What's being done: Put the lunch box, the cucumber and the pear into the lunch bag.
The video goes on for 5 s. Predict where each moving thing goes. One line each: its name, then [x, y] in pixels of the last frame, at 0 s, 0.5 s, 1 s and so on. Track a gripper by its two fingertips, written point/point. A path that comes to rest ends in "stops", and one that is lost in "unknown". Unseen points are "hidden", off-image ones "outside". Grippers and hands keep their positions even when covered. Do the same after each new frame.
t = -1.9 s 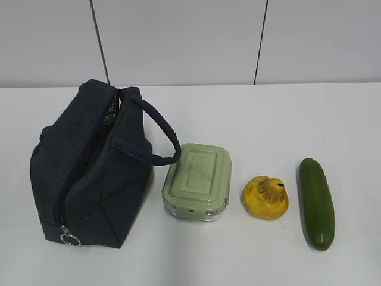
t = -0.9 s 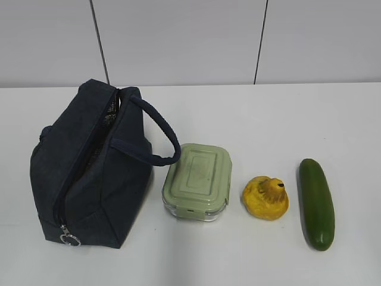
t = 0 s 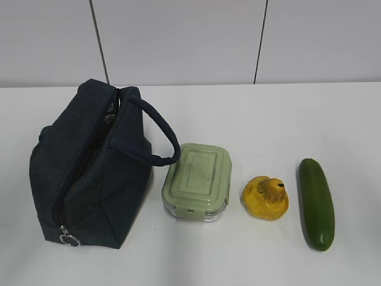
green cucumber: [317, 204] [317, 204] [317, 204] [317, 204] [317, 204] [318, 205] [278, 184] [207, 144] [136, 103] [109, 106] [105, 129]
robot's left gripper: outside [13, 121]/[34, 122] [40, 147]/[58, 150] [53, 155]/[53, 155] [52, 154]/[52, 154] [52, 154]/[52, 154] [52, 152]/[52, 152] [53, 148]/[53, 148] stops
robot's right gripper: outside [358, 157]/outside [327, 158]/[357, 160] [318, 157]/[346, 159] [311, 175]/[338, 177] [300, 192]/[325, 195] [298, 157]/[320, 160] [169, 14]/[189, 28] [79, 40]/[101, 51] [92, 95]/[113, 97] [76, 94]/[107, 95]

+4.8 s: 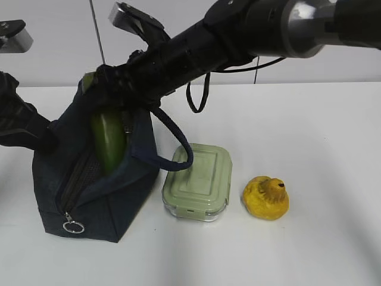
green cucumber: [105, 123] [105, 141] hidden hidden hidden hidden hidden hidden hidden hidden hidden
yellow pear: [266, 198] [266, 198] [266, 198] [266, 198] [265, 198] [244, 176] [145, 57] [124, 105] [109, 142] hidden hidden
robot's right gripper: [85, 107]/[113, 107] [111, 77]/[140, 73] [221, 111]/[250, 102] [262, 171]/[289, 159] [255, 186]/[281, 175] [263, 187]/[272, 183] [166, 50]/[176, 50] [99, 98]/[109, 96] [100, 125]/[126, 118] [192, 120]/[217, 122] [217, 164]/[236, 178]

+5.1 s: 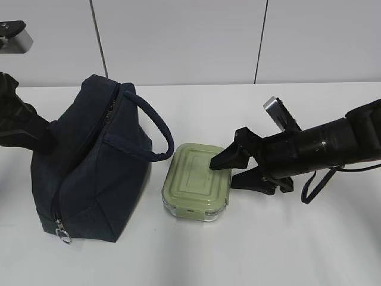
dark blue lunch bag: [92, 161] [92, 161] [92, 161] [92, 161] [92, 161] [92, 163] [93, 165] [100, 162] [99, 160] [110, 155] [124, 149]
green-lidded lunch box: [197, 182] [197, 182] [192, 182] [205, 129] [172, 32] [140, 63] [109, 95] [123, 134] [119, 145] [127, 142] [138, 137]
robot's right gripper: [214, 166]/[232, 181] [210, 171]/[226, 186] [207, 178]/[218, 190] [219, 133]/[230, 143] [196, 25]/[208, 39] [193, 17]/[208, 29] [103, 76]/[122, 81] [144, 130]/[163, 129] [98, 102]/[123, 99] [133, 112]/[158, 107] [143, 143]/[167, 137]

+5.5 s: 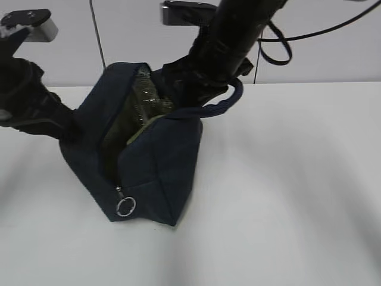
dark blue lunch bag: [137, 143] [150, 152] [163, 161] [167, 163] stops
robot's left gripper: [71, 138]/[71, 138] [112, 143]/[114, 143] [97, 104]/[115, 108] [66, 126]/[85, 135] [50, 145]/[69, 155] [52, 149]/[70, 158] [53, 150]/[69, 158] stops
robot's right gripper: [180, 109]/[181, 109] [213, 139]/[215, 138] [184, 102]/[209, 96] [164, 165]/[193, 142] [168, 273]/[189, 245] [164, 275]/[185, 249] [163, 276]/[184, 250] [139, 269]/[163, 243] [134, 260]/[157, 238] [130, 258]/[153, 236] [115, 255]/[137, 233]

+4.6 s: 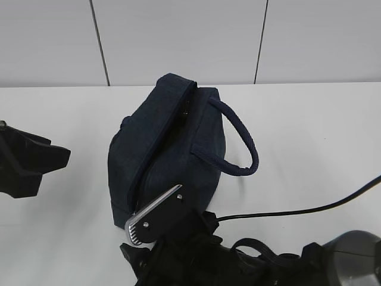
robot's left gripper: [55, 151]/[68, 158] [55, 151]/[68, 158] [55, 151]/[68, 157] [55, 151]/[68, 157] [55, 151]/[68, 158] [70, 178]/[81, 186] [94, 163]/[100, 169] [107, 172]/[112, 181] [114, 182]/[118, 191] [130, 191]/[131, 192] [131, 190]/[132, 190]
robot's right gripper: [128, 255]/[150, 234] [119, 256]/[141, 235] [127, 251]/[140, 239] [137, 242]/[137, 242] [135, 211]/[135, 211] [128, 175]/[128, 175] [134, 170]/[134, 170] [132, 173]/[132, 173] [131, 174]/[131, 174] [132, 175]/[132, 175] [144, 116]/[144, 116]

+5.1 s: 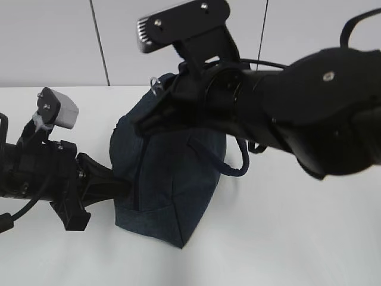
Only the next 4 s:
robot's left gripper: [131, 190]/[132, 190] [131, 190]/[132, 191] [131, 188]/[131, 188] [119, 191]/[128, 202] [44, 160]/[57, 169] outside outside stops
robot's right gripper: [159, 95]/[159, 95] [200, 56]/[200, 56] [220, 97]/[220, 97] [217, 65]/[233, 72] [278, 85]/[296, 84] outside outside stops

